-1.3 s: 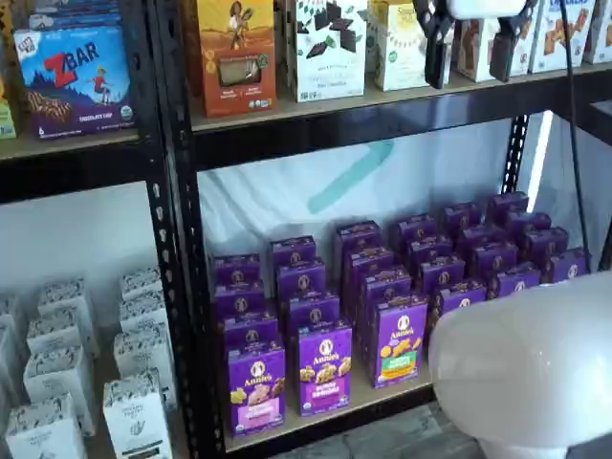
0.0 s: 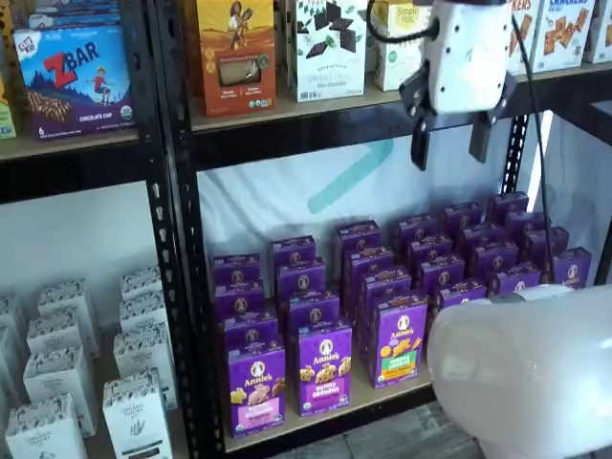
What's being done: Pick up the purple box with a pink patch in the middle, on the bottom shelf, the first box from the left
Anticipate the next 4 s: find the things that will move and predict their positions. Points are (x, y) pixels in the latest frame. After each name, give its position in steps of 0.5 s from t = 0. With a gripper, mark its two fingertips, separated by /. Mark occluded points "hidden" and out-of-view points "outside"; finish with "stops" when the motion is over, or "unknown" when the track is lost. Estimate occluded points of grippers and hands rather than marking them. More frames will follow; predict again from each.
white gripper with black fingers: (421, 169)/(479, 163) (397, 214)/(453, 208) (377, 257)/(429, 253) (360, 301)/(409, 295) (346, 336)/(393, 328) (336, 350)/(382, 342) (321, 352)/(365, 344) (309, 357)/(351, 349) (293, 358)/(335, 350)

